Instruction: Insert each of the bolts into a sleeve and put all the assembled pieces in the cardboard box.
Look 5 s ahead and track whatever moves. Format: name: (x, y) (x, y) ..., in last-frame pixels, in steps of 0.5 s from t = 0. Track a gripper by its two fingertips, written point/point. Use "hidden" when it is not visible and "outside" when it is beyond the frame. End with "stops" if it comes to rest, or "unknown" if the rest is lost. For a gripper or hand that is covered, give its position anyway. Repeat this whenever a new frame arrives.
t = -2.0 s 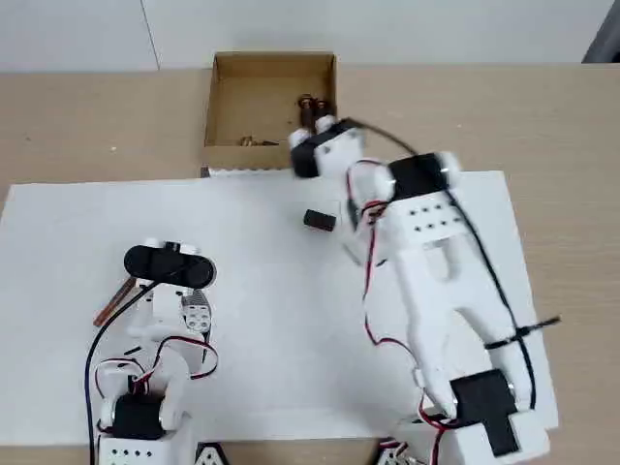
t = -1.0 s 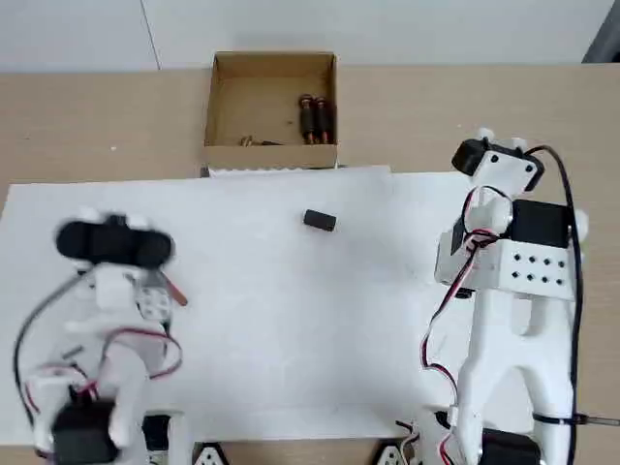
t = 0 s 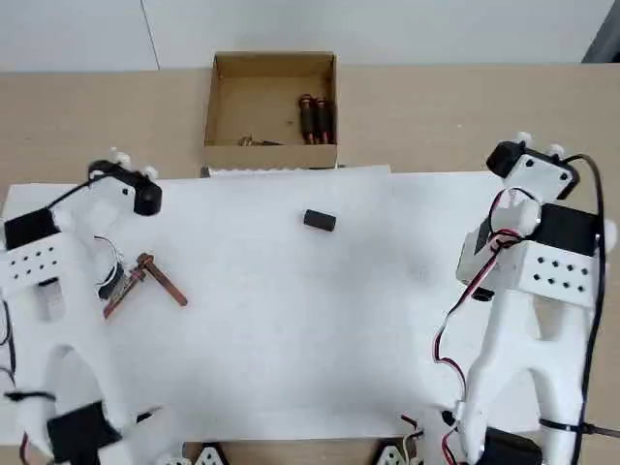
copper-colored bolt: (119, 297) (119, 297) (119, 297) (116, 294) (114, 293) hidden (152, 229) (172, 231) (177, 243) (204, 250) (237, 245)
black cylindrical sleeve: (483, 291) (483, 291) (483, 291) hidden hidden hidden (477, 288) (476, 289) hidden (341, 271) (318, 283)
left gripper: (101, 272)/(125, 287) (104, 272)/(130, 286) (112, 276)/(136, 290) (116, 275)/(133, 285) (109, 262)/(122, 270) (111, 232)/(125, 238) (146, 212)/(164, 217) (166, 214)/(185, 217) (166, 228)/(186, 226) (190, 238)/(210, 233) (215, 233)/(237, 225)
right gripper: (475, 283)/(495, 290) (475, 283)/(495, 290) (475, 283)/(495, 290) (469, 278)/(490, 284) (467, 277)/(489, 282) (466, 283)/(490, 287) (464, 284)/(488, 286) (449, 274)/(473, 273) (414, 262)/(437, 257) (352, 270)/(373, 259) (307, 289)/(328, 273)

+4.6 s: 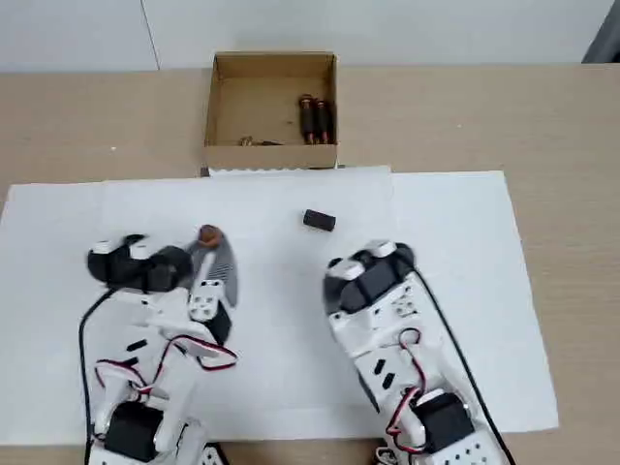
copper-colored bolt: (216, 250) (242, 243) (261, 250) (261, 251) (269, 256) (277, 269) (286, 287) (294, 294) (294, 294) (343, 267) (377, 266)
black cylindrical sleeve: (341, 271) (312, 286) (295, 285) (295, 284) (294, 284) (294, 284) (294, 289) (294, 290) (294, 290) (341, 264) (374, 259)
left gripper: (201, 238)/(222, 233) (218, 232)/(241, 223) (235, 237)/(260, 229) (235, 237)/(260, 229) (244, 241)/(268, 234) (253, 255)/(277, 248) (263, 268)/(286, 264) (265, 268)/(297, 289) (241, 256)/(284, 272) (197, 254)/(207, 254) (178, 264)/(190, 264)
right gripper: (331, 278)/(352, 264) (301, 292)/(322, 275) (285, 290)/(306, 272) (283, 288)/(305, 271) (283, 288)/(304, 270) (283, 290)/(299, 267) (282, 290)/(296, 266) (282, 290)/(296, 267) (282, 291)/(296, 268) (325, 268)/(346, 248) (360, 263)/(382, 249)

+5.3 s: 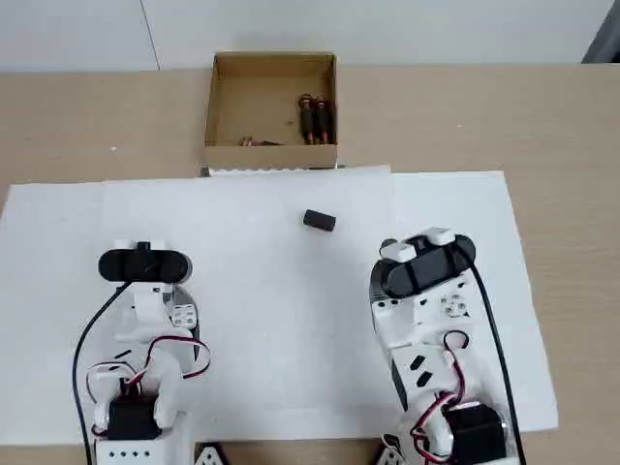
copper-colored bolt: (397, 265) hidden (347, 109) (316, 108) (285, 107) hidden hidden hidden (294, 118) stops
black cylindrical sleeve: (393, 256) (385, 205) (349, 107) (316, 105) (284, 103) hidden hidden hidden hidden hidden (294, 122)
right gripper: (381, 261)/(404, 250) (372, 205)/(395, 198) (338, 109)/(358, 102) (307, 107)/(326, 99) (275, 104)/(294, 97) (271, 97)/(299, 92) (290, 109)/(316, 98) (300, 160)/(321, 145) (311, 210)/(326, 192) (314, 220)/(325, 201) (316, 227)/(324, 210)

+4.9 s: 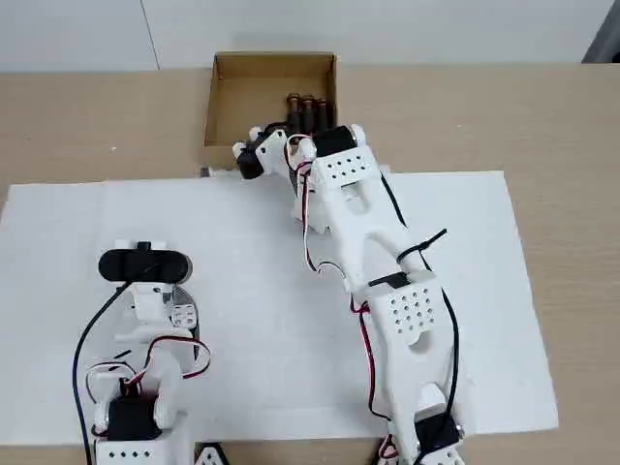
left gripper: (168, 269)/(180, 269) (168, 269)/(180, 269) (168, 269)/(180, 269) (160, 270)/(173, 269) (148, 270)/(162, 269) (123, 246)/(144, 240) (124, 266)/(142, 260) (127, 275)/(149, 266) (134, 270)/(161, 259) (140, 272)/(168, 263) (144, 270)/(165, 264)
right gripper: (316, 228)/(325, 209) (318, 219)/(325, 203) (337, 205)/(349, 192) (381, 225)/(398, 216) (433, 268)/(453, 264) (459, 285)/(480, 285) (476, 290)/(498, 293) stops

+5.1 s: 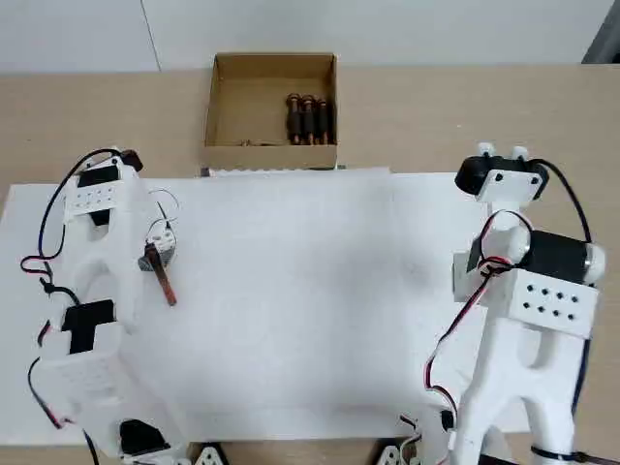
copper-colored bolt: (160, 274) (177, 240) (167, 211) (158, 217) (159, 236) (168, 242) (190, 242) (222, 242) (256, 255) (264, 262) (291, 287)
black cylindrical sleeve: hidden hidden (497, 287) hidden hidden (417, 240) (349, 257) (300, 283) (291, 289) (292, 291) (297, 292)
left gripper: (144, 269)/(164, 264) (168, 228)/(183, 224) (156, 199)/(175, 197) (145, 207)/(168, 204) (146, 227)/(168, 223) (150, 232)/(172, 225) (168, 230)/(189, 221) (195, 232)/(219, 220) (229, 240)/(253, 230) (239, 246)/(263, 238) (267, 268)/(291, 264)
right gripper: (480, 289)/(501, 292) (480, 291)/(503, 294) (483, 287)/(507, 289) (478, 278)/(503, 278) (464, 263)/(489, 261) (417, 247)/(442, 240) (336, 263)/(359, 249) (287, 288)/(309, 271) (278, 294)/(299, 277) (279, 295)/(299, 277) (284, 294)/(302, 274)

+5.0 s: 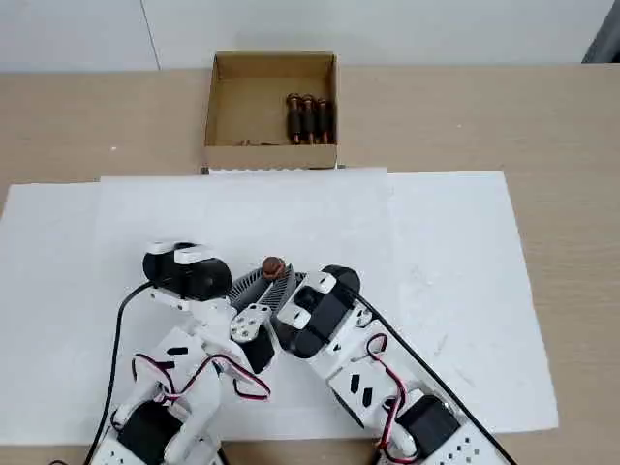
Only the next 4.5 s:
copper-colored bolt: (291, 287) (294, 290) (298, 292) (307, 291) (349, 271) (395, 254) (392, 222) (355, 156) (319, 113) (294, 113)
black cylindrical sleeve: (297, 292) (299, 292) (300, 292) (307, 288) (348, 268) (394, 250) (392, 216) (356, 152) (319, 107) (293, 109)
left gripper: (267, 268)/(291, 264) (264, 264)/(288, 265) (260, 259)/(286, 265) (244, 253)/(266, 260) (191, 254)/(203, 252) (173, 266)/(185, 266) stops
right gripper: (284, 294)/(302, 274) (285, 294)/(303, 275) (285, 294)/(303, 275) (290, 290)/(309, 271) (330, 269)/(352, 253) (378, 250)/(400, 239) (377, 217)/(400, 208) (344, 156)/(365, 147) (310, 110)/(329, 103) (283, 111)/(303, 103)

